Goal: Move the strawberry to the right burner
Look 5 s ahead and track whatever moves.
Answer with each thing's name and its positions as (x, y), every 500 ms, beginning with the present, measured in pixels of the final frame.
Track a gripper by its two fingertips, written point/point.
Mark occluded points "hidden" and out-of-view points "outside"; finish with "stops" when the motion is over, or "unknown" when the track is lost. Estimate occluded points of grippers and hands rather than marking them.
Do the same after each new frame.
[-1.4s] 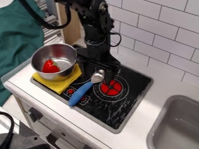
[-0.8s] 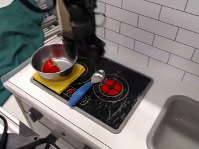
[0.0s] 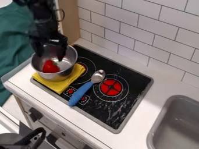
red strawberry: (51, 67) (51, 67) (51, 67) (52, 59) (70, 46) (99, 59) (116, 65) (123, 70) (125, 74) (124, 74) (124, 75)
black robot gripper: (39, 56)/(60, 60) (40, 62)/(60, 65) (41, 68)/(61, 70) (43, 62)/(62, 65) (59, 48)/(80, 53) (88, 59)/(110, 67) (105, 65)/(126, 73) (113, 69)/(133, 77) (114, 70)/(135, 80) (115, 64)/(136, 73) (115, 60)/(136, 69)

